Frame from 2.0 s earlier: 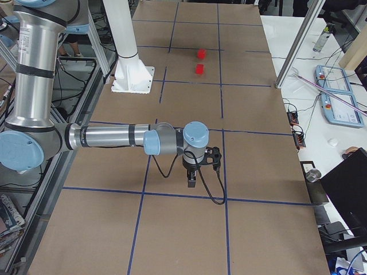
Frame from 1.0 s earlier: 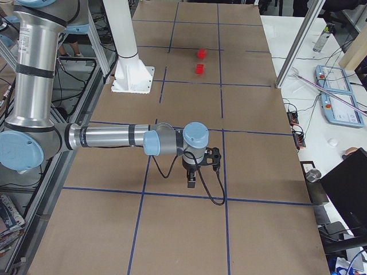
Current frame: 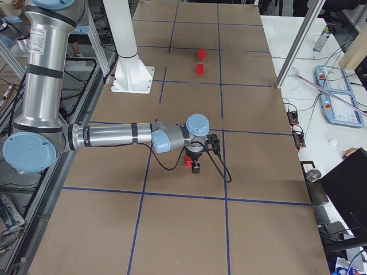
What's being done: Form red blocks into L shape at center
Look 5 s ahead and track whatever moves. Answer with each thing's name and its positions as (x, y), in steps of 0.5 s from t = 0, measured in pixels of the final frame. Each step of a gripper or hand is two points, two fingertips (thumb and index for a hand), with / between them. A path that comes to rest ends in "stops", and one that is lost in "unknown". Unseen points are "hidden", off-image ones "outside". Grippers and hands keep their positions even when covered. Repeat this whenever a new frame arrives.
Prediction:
red block: (190, 160) (190, 160) (190, 160) (191, 159) (193, 156) (195, 116) (192, 88) (191, 81) stops
robot's right gripper: (190, 151)/(193, 167) (187, 148)/(191, 163) (186, 148)/(190, 163) (187, 151)/(190, 165) (190, 151)/(192, 159) (195, 111)/(196, 119) (189, 83)/(189, 90) (191, 75)/(190, 81) stops

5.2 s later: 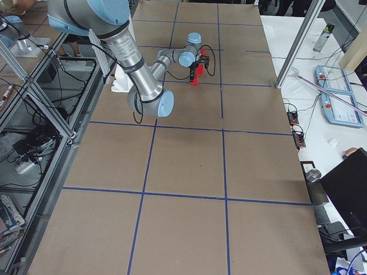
human hand: (347, 155)/(344, 154) (347, 155)/(344, 154) (347, 155)/(344, 154) (347, 155)/(344, 154) (347, 155)/(344, 153) (347, 154)/(343, 152) (349, 154)/(344, 151) (352, 152)/(349, 150) (356, 151)/(353, 149) outside outside
robot's left gripper: outside (200, 0)/(198, 4) (201, 22)/(197, 25) (195, 40)/(192, 44) (194, 54)/(192, 60) (198, 58)/(197, 65) (201, 61)/(200, 68) (202, 63)/(201, 71) (201, 65)/(200, 72) (201, 68)/(200, 72) (207, 69)/(207, 73)
robot's right gripper: (192, 76)/(192, 81) (195, 70)/(194, 80) (199, 70)/(198, 81) (200, 75)/(198, 88) (199, 80)/(197, 92) stops

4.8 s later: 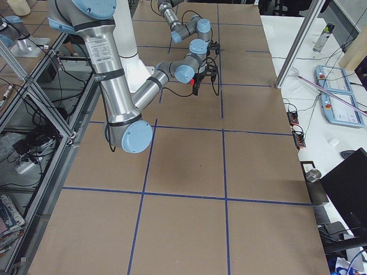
robot's left gripper: (205, 68)/(205, 72) (208, 72)/(209, 77) (205, 75)/(206, 80) (203, 76)/(204, 81) (203, 76)/(203, 81) (202, 77)/(203, 81) (201, 77)/(201, 82) (201, 77)/(201, 83) (202, 71)/(202, 79) (207, 53)/(205, 60) (204, 46)/(202, 52)
robot's right gripper: (199, 82)/(196, 94) (198, 84)/(195, 96) (196, 87)/(192, 99) stops

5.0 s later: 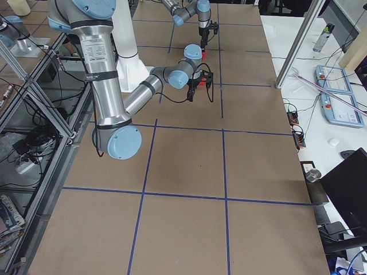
red block: (201, 54) (201, 54) (201, 54) (201, 54) (201, 54) (201, 54) (202, 57) (202, 61) (202, 66) (203, 68) (203, 69)
robot's left gripper: (204, 46)/(202, 52) (201, 47)/(199, 54) (201, 48)/(199, 55) (201, 49)/(199, 56) (201, 51)/(199, 57) (203, 52)/(203, 56) (205, 52)/(207, 56) (200, 59)/(204, 62) (197, 65)/(203, 67) (197, 67)/(203, 68) (197, 69)/(204, 69)

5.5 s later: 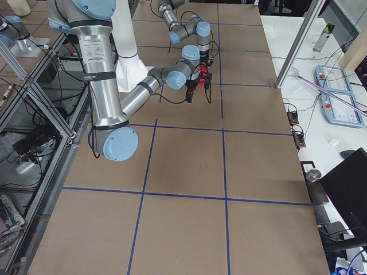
robot's left gripper: (198, 70)/(205, 70) (198, 71)/(205, 71) (197, 72)/(204, 72) (195, 73)/(202, 73) (195, 73)/(202, 74) (195, 74)/(203, 74) (194, 73)/(206, 73) (191, 66)/(203, 68) (191, 48)/(200, 52) (196, 27)/(200, 33) (201, 12)/(201, 17)
robot's right gripper: (193, 90)/(190, 102) (194, 90)/(190, 102) (194, 90)/(190, 102) (194, 89)/(190, 102) (194, 89)/(190, 101) (194, 89)/(190, 101) (194, 89)/(190, 101) (194, 88)/(190, 100) (200, 94)/(196, 106) (205, 112)/(202, 126) (204, 132)/(203, 148)

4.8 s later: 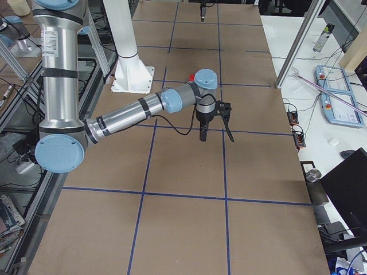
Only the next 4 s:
robot's left gripper: (200, 17)/(201, 22) (203, 4)/(202, 9) outside outside outside outside outside outside outside
robot's right gripper: (205, 125)/(203, 140) (201, 147)/(201, 165) (196, 161)/(196, 181) (191, 165)/(190, 185) (190, 165)/(189, 185) (188, 166)/(187, 185) stops

